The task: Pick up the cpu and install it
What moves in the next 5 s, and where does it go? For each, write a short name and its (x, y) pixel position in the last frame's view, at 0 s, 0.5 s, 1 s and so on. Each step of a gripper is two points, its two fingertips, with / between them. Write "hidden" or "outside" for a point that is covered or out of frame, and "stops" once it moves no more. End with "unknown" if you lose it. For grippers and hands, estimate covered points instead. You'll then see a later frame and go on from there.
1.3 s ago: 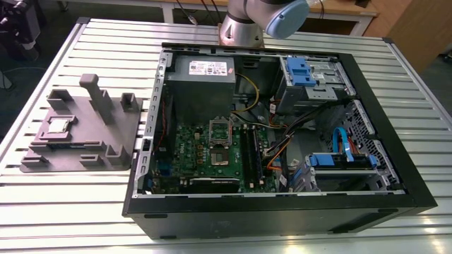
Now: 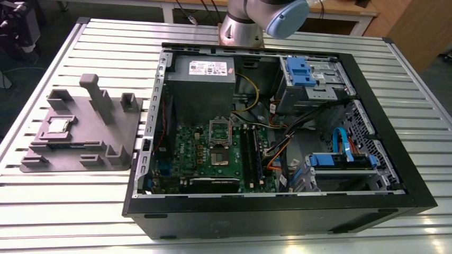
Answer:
gripper: (34, 65)/(6, 64) (34, 66)/(7, 65) (35, 67)/(7, 66) (35, 68)/(8, 67) (36, 68)/(8, 68) (36, 69)/(9, 68) (37, 70)/(10, 69) (38, 71)/(10, 70) stops

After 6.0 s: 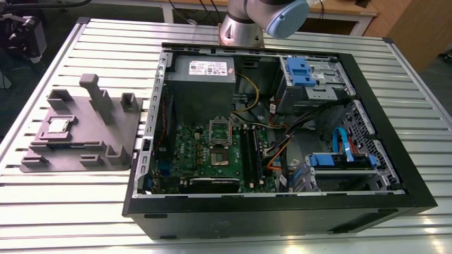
gripper: (40, 75)/(14, 74) (41, 76)/(14, 76) (41, 78)/(14, 77) (41, 80)/(14, 80) (41, 80)/(14, 80) (41, 81)/(14, 80) (41, 81)/(15, 80) (42, 82)/(15, 81) stops

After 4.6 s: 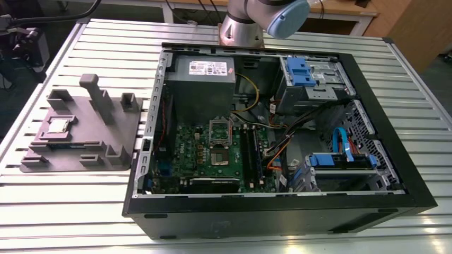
gripper: (43, 83)/(17, 83) (44, 84)/(17, 83) (44, 84)/(17, 84) (44, 85)/(18, 84) (45, 86)/(19, 85) (45, 88)/(20, 87) (46, 88)/(20, 88) (46, 88)/(20, 88) (46, 88)/(20, 88) (48, 89)/(19, 89) (50, 92)/(20, 91)

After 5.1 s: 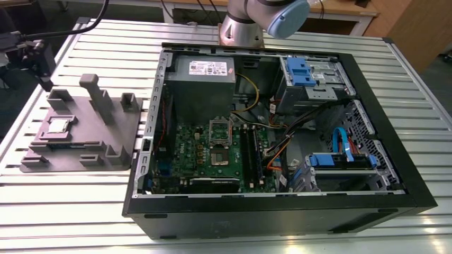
gripper: (50, 92)/(21, 91) (52, 95)/(22, 94) (53, 98)/(25, 97) (54, 99)/(25, 98) (54, 99)/(26, 98) (54, 99)/(26, 98) (55, 101)/(27, 100) (57, 103)/(29, 103) (58, 105)/(30, 105) stops

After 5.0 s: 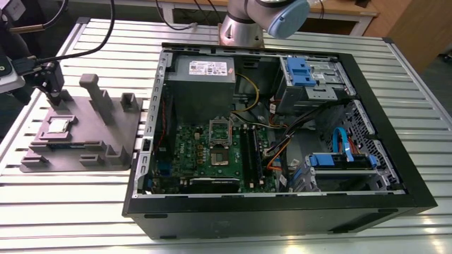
gripper: (59, 106)/(31, 106) (59, 106)/(31, 106) (60, 107)/(32, 107) (61, 109)/(34, 109) (61, 110)/(33, 111) (61, 111)/(34, 112) (62, 112)/(35, 113) (62, 113)/(35, 114) (63, 115)/(36, 116) stops

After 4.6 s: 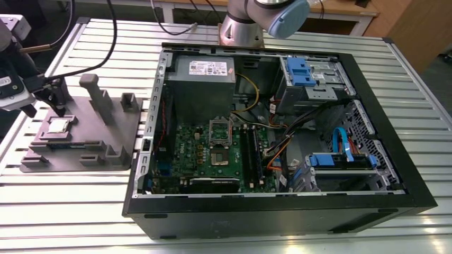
gripper: (64, 117)/(37, 118) (64, 117)/(37, 118) (64, 118)/(38, 119) (64, 118)/(38, 119) (65, 118)/(37, 119) (67, 120)/(37, 121) (68, 122)/(39, 122) (70, 123)/(40, 124) (71, 124)/(42, 125) stops

